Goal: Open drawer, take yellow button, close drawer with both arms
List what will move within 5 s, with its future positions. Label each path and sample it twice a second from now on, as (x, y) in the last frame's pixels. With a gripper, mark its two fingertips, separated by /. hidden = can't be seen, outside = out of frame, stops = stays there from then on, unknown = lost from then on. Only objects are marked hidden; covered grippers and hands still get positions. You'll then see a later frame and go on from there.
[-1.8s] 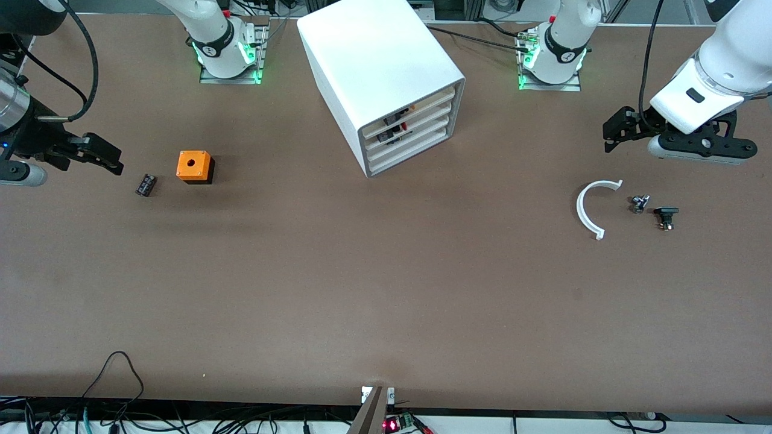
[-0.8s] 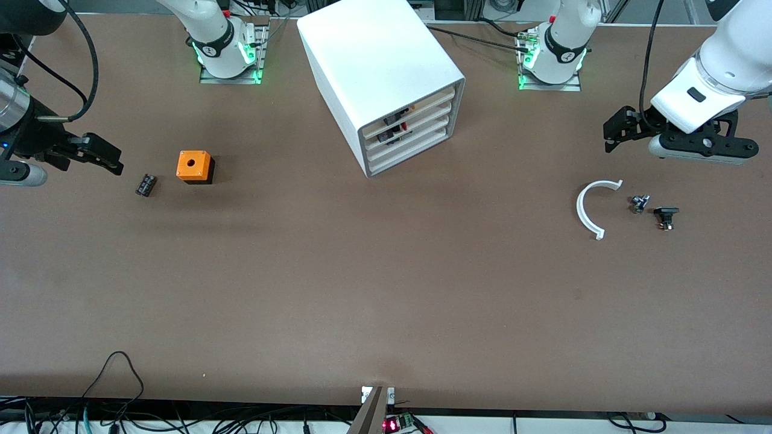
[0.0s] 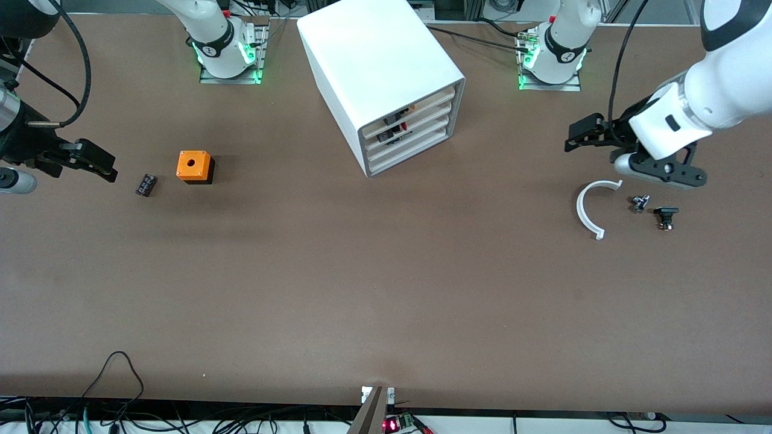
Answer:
white drawer: (396, 84) (396, 84) (396, 84) (396, 84) (396, 84) (396, 84) (396, 84) (396, 84) (401, 93) (420, 121) (432, 139)
yellow push button with dark body: (398, 116) (398, 116) (398, 116) (398, 116) (398, 116) (398, 116) (398, 116) (398, 116) (411, 120) (433, 151) (445, 170)
robot's left gripper: (566, 147)/(607, 158) (505, 135)/(532, 148) (477, 146)/(493, 164) (442, 149)/(453, 166) (424, 122)/(434, 142) (425, 106)/(432, 122) (420, 102)/(425, 112) (421, 105)/(422, 109) (432, 114)/(433, 118) (462, 151)/(463, 156) (479, 156)/(483, 172)
robot's right gripper: (61, 174)/(113, 178) (71, 176)/(122, 180) (89, 185)/(138, 185) (119, 191)/(165, 193) (144, 183)/(188, 192) (157, 181)/(198, 192) (181, 174)/(220, 192) (198, 173)/(235, 193) (241, 185)/(274, 208) (311, 182)/(342, 209) (365, 172)/(394, 198)

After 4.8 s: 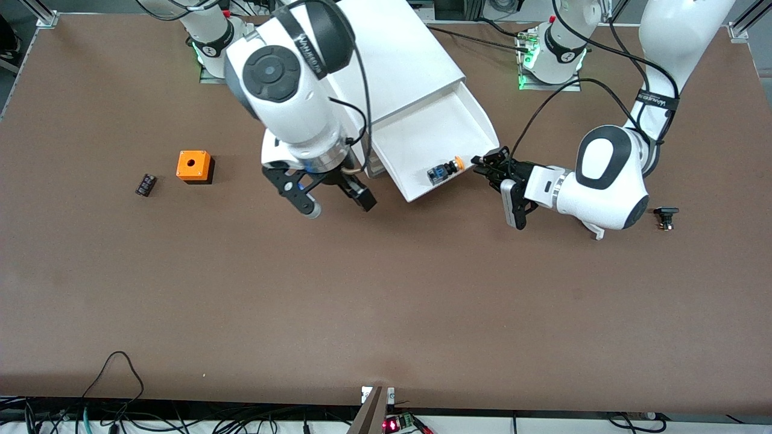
yellow push button with dark body: (445, 170) (445, 170) (445, 170) (445, 170) (446, 171) (447, 172) (425, 181) (357, 208) (273, 240) (204, 256) (193, 255)
robot's left gripper: (472, 160)/(474, 167) (502, 143)/(512, 169) (557, 145)/(582, 172) (604, 161)/(641, 188) (607, 169)/(647, 196) (607, 173)/(648, 199) (608, 177)/(650, 202) (581, 195)/(629, 206) (564, 203)/(611, 211) (534, 197)/(575, 193) (493, 193)/(530, 185)
robot's right gripper: (344, 178)/(374, 205) (387, 166)/(416, 192) (422, 162)/(446, 189) (437, 161)/(458, 189) (439, 161)/(457, 188) (446, 171)/(453, 181) (434, 174)/(442, 185) (345, 218)/(356, 227) (264, 253)/(278, 257) (197, 270)/(210, 271) (177, 271)/(189, 271)

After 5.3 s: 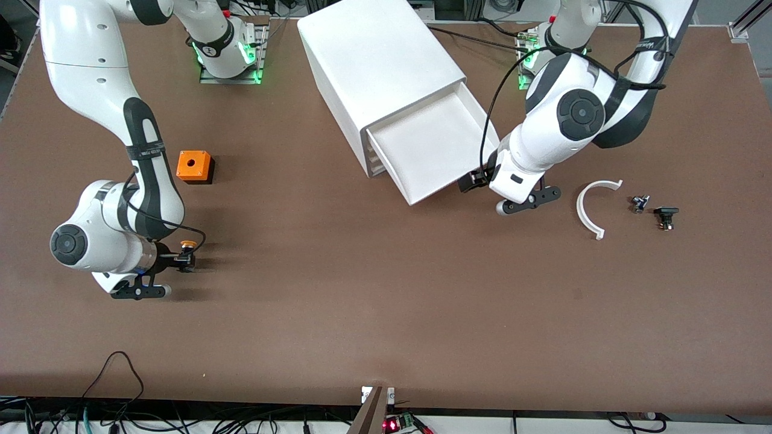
white drawer: (434, 142) (432, 141) (424, 131) (410, 109) (399, 91) (396, 84) stops
robot's left gripper: (464, 188)/(498, 178) (454, 191)/(485, 179) (441, 185)/(470, 172) (417, 160)/(446, 147) (403, 140)/(433, 128) (397, 136)/(427, 125) (399, 133)/(431, 121) (464, 147)/(501, 141) (526, 175)/(569, 179) (575, 193)/(620, 201) (624, 172)/(674, 180)
robot's right gripper: (182, 267)/(194, 267) (183, 267)/(198, 267) (161, 276)/(195, 274) (129, 267)/(168, 264) (90, 228)/(134, 225) (82, 185)/(130, 186) (64, 159)/(117, 161) (67, 139)/(119, 142) (70, 143)/(122, 145) (79, 143)/(129, 143) (76, 142)/(128, 141)

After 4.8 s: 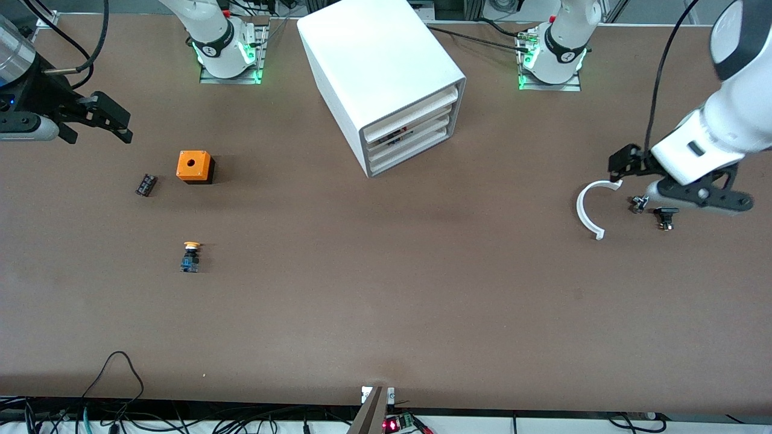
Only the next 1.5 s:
robot's left gripper: (614, 177)/(662, 186) (631, 170)/(680, 177) (634, 159)/(682, 163) (631, 158)/(680, 163)

